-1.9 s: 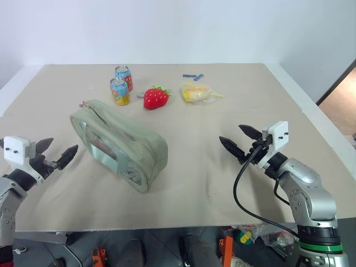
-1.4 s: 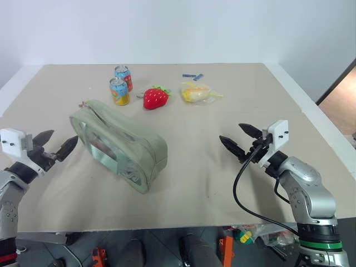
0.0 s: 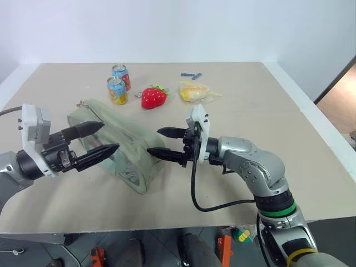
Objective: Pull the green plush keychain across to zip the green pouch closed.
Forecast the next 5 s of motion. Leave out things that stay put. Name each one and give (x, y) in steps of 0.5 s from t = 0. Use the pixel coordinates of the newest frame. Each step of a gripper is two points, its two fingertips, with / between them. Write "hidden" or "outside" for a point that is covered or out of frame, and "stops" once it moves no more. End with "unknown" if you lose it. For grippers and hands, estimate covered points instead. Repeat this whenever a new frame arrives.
green pouch with clear window: (120, 145) (118, 145) (164, 130) (176, 128) (175, 128) (176, 127) (175, 128) (177, 135) stops
green plush keychain: hidden hidden (128, 106) (131, 107) (131, 107) (131, 107) (131, 107) (127, 122) stops
left gripper: (105, 124)/(120, 145) (107, 116)/(123, 137) (128, 128)/(141, 149) (142, 132)/(154, 154) (150, 124)/(163, 150) (155, 127)/(168, 153) (154, 129)/(167, 155) (155, 131)/(168, 156) (103, 119)/(121, 129) (109, 128)/(123, 130) (123, 126)/(127, 129)
right gripper: (157, 131)/(146, 150) (154, 139)/(151, 142) (204, 113)/(203, 118) (223, 76)/(214, 96) (233, 97)/(219, 117) (217, 118)/(204, 136) (215, 127)/(210, 132) (219, 124)/(215, 130) stops

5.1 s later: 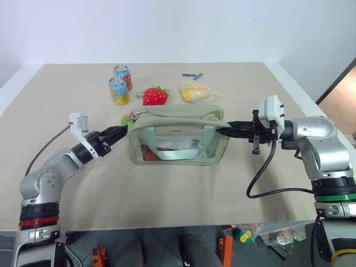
green pouch with clear window: (178, 135) (180, 135) (181, 135) (181, 136) (182, 136) (182, 136) (185, 136) (190, 137) (193, 137) (197, 133) (199, 130)
green plush keychain: (128, 122) (130, 113) (166, 97) (165, 108) (163, 107) (163, 107) (165, 107) (171, 109) (175, 109) (207, 90) (242, 100)
left gripper: (126, 126)/(128, 129) (127, 114)/(128, 116) (161, 90)/(164, 92) (157, 99)/(165, 107) (143, 110)/(151, 119) (141, 122)/(146, 126) (143, 127)/(147, 129) (148, 128)/(152, 130) (151, 128)/(155, 131) (154, 123)/(157, 125) (155, 119)/(160, 122)
right gripper: (220, 124)/(216, 130) (221, 125)/(217, 131) (222, 125)/(218, 131) (222, 127)/(218, 132) (223, 124)/(218, 134) (224, 120)/(219, 136) (218, 103)/(211, 124) (187, 98)/(180, 113) (174, 102)/(170, 106) (208, 79)/(205, 84) (244, 89)/(240, 95)

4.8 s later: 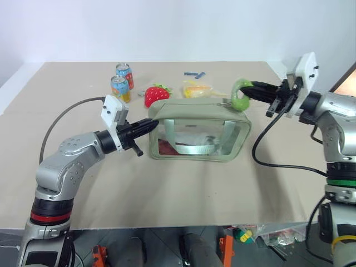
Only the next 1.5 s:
green plush keychain: (241, 95) (242, 108) (243, 121) (245, 124)
left gripper: (156, 120)/(159, 122) (154, 118)/(161, 123) (152, 117)/(162, 124) (149, 112)/(163, 123)
right gripper: (243, 83)/(240, 88) (245, 99)/(240, 106) (248, 114)/(240, 123) (254, 112)/(242, 124)

